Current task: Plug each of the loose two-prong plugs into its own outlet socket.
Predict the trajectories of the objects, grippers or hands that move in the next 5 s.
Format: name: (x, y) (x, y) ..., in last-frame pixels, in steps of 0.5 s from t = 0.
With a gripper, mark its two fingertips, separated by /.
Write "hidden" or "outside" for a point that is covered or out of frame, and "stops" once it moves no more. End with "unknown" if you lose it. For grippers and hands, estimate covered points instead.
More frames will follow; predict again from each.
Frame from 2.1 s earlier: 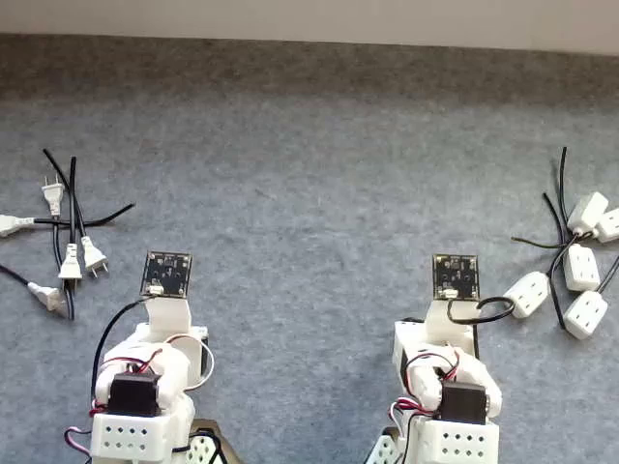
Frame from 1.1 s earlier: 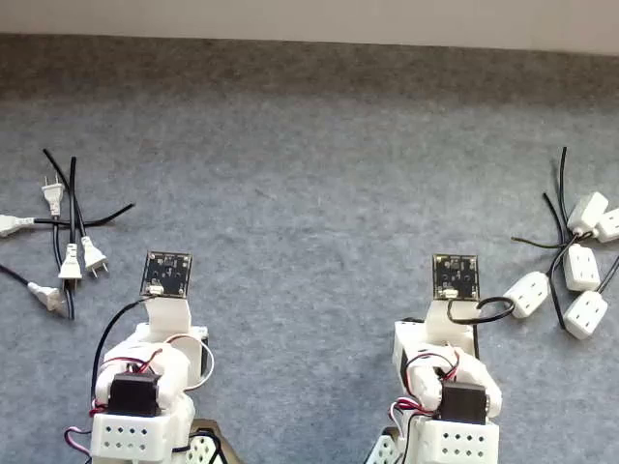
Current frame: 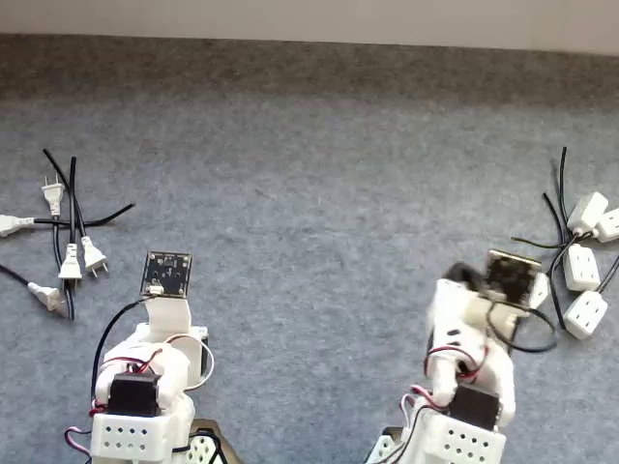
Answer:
white outlet socket with black cord: (527, 294) (527, 294) (527, 294) (527, 294) hidden hidden hidden (341, 221) stops
right gripper: (462, 268)/(487, 280) (524, 314)/(546, 330) (523, 274)/(560, 300) (511, 276)/(542, 305) (480, 251)/(510, 276) (450, 226)/(477, 246) (387, 206)/(408, 231) (348, 206)/(361, 236) (347, 186)/(370, 214) (368, 178)/(402, 201) (437, 235)/(465, 253)

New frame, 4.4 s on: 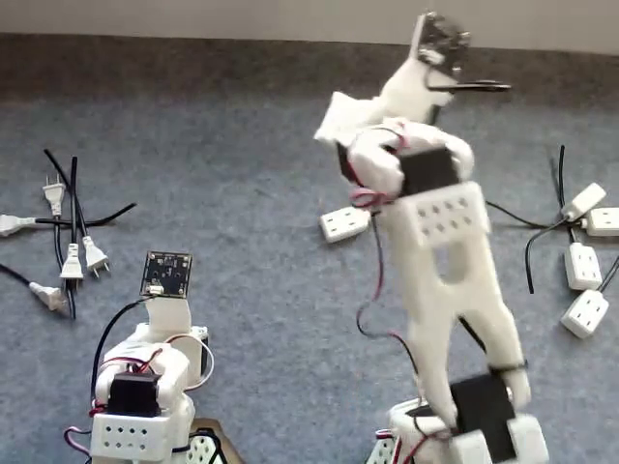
left gripper: (171, 340)/(181, 340) (171, 340)/(181, 340) (171, 340)/(181, 340) (171, 340)/(181, 340) (171, 340)/(181, 340) (124, 292)/(155, 281) (69, 273)/(112, 252) (29, 298)/(64, 265) (21, 311)/(49, 276) (26, 313)/(52, 276) (31, 312)/(59, 274)
right gripper: (354, 166)/(389, 190) (423, 223)/(453, 243) (493, 281)/(516, 295) (474, 328)/(487, 336) (473, 336)/(485, 342) (475, 335)/(486, 341) (475, 335)/(486, 341) (469, 332)/(480, 337) (464, 330)/(476, 335) stops

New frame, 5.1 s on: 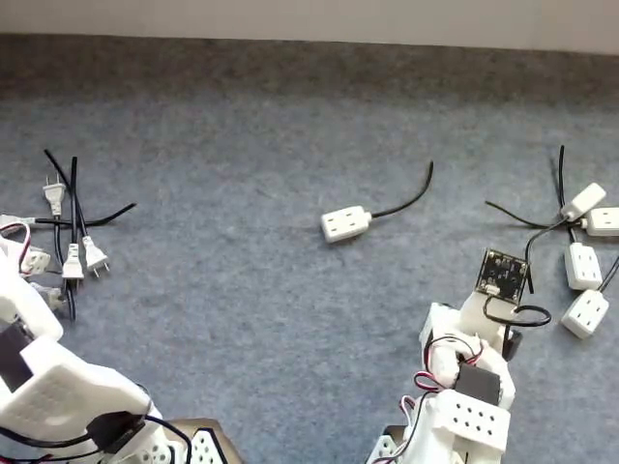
white two-prong plug with black cord: (48, 296) (46, 299) (43, 302) (41, 305) (48, 283) (68, 226) (94, 183) (125, 220) (221, 219) (253, 232) (286, 244)
left gripper: (32, 312)/(60, 274) (34, 313)/(56, 282) (35, 313)/(52, 290) (37, 313)/(47, 299) (44, 291)/(55, 277) (64, 235)/(75, 220) (89, 193)/(108, 184) (116, 227)/(136, 215) (216, 224)/(225, 212) (248, 236)/(258, 224) (279, 248)/(290, 237)
right gripper: (463, 330)/(475, 334) (463, 330)/(475, 334) (463, 330)/(475, 334) (463, 330)/(475, 334) (463, 330)/(475, 334) (463, 330)/(475, 334) (463, 330)/(475, 334) (463, 330)/(475, 334) (463, 330)/(475, 334) (433, 312)/(447, 314) (404, 295)/(420, 294)

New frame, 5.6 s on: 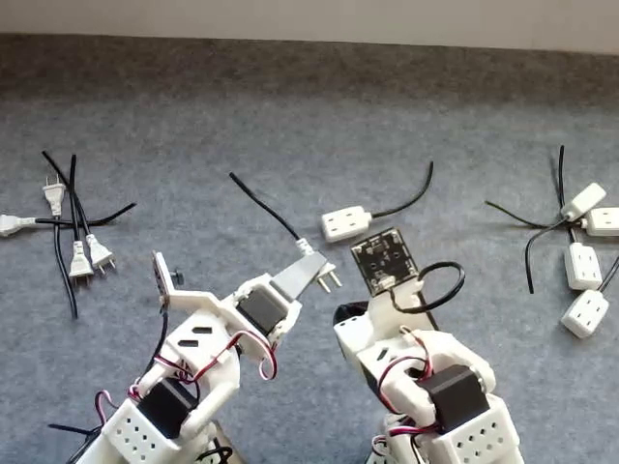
white two-prong plug with black cord: (315, 261) (311, 257) (319, 263) (342, 247) (365, 231) (388, 216) (388, 216) (386, 216) (380, 209) (387, 203) hidden
left gripper: (311, 265)/(322, 254) (309, 261)/(319, 250) (316, 268)/(326, 258) (291, 257)/(300, 246) (267, 246)/(275, 234) (242, 235)/(250, 222) (240, 238)/(248, 225) (242, 236)/(250, 223) (242, 236)/(250, 223) (242, 236)/(250, 223) (215, 230)/(220, 217)
right gripper: (356, 305)/(374, 298) (343, 280)/(371, 275) (339, 270)/(360, 269) (371, 254)/(391, 254) (403, 237)/(422, 240) (435, 221)/(453, 225) (399, 198)/(435, 222) (399, 199)/(417, 224) (386, 200)/(397, 220) (392, 194)/(402, 213) (338, 221)/(352, 229)

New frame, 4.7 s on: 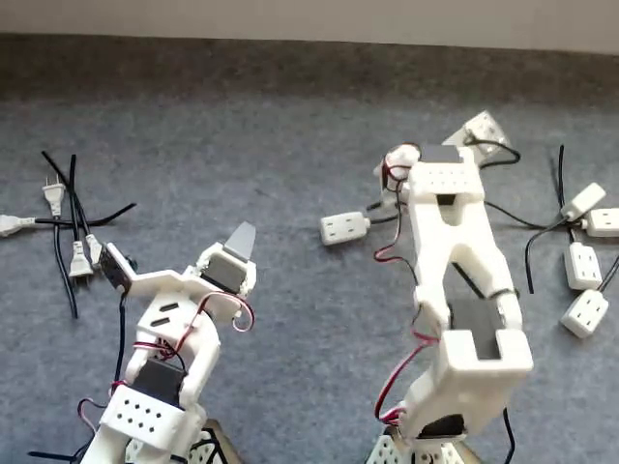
white two-prong plug with black cord: (391, 199) hidden hidden (266, 301) stops
left gripper: (242, 236)/(250, 223) (197, 226)/(200, 213) (84, 238)/(79, 225) (109, 231)/(110, 218) (170, 247)/(185, 234) (221, 266)/(250, 256) (239, 285)/(285, 283) (238, 297)/(298, 301) (227, 297)/(281, 302) (232, 306)/(285, 311) (221, 301)/(275, 302)
right gripper: (395, 191)/(404, 209) (301, 241)/(317, 242) (258, 293)/(275, 292) (347, 221)/(378, 222) (387, 281)/(409, 281) (411, 317)/(427, 317) stops

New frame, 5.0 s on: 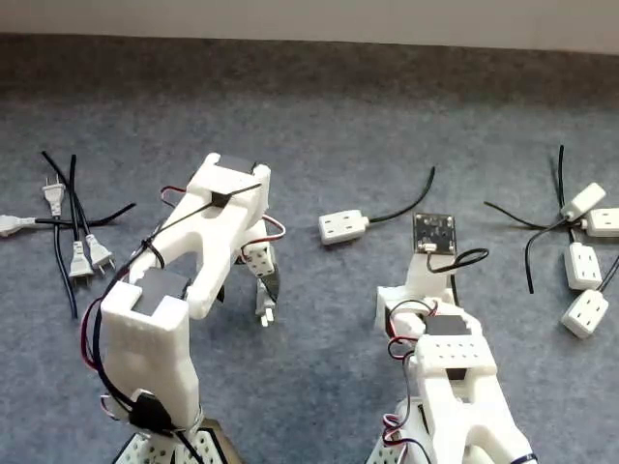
white two-prong plug with black cord: (264, 302) (264, 302) (247, 301) (236, 302) (240, 309) (246, 297) (273, 230) hidden hidden (260, 185) (266, 195)
left gripper: (221, 301)/(275, 302) (220, 306)/(276, 306) (224, 303)/(257, 306) (227, 302)/(245, 305) (231, 310)/(249, 313) (238, 298)/(254, 301) (265, 231)/(281, 235) (247, 174)/(265, 175) (243, 175)/(265, 167) (250, 191)/(275, 177) (257, 202)/(283, 188)
right gripper: (410, 317)/(426, 317) (410, 317)/(426, 317) (410, 317)/(426, 317) (410, 317)/(426, 317) (410, 317)/(426, 317) (410, 317)/(426, 317) (410, 316)/(426, 316) (410, 315)/(426, 315) (407, 318)/(423, 318) (402, 316)/(418, 316) (398, 309)/(413, 308)

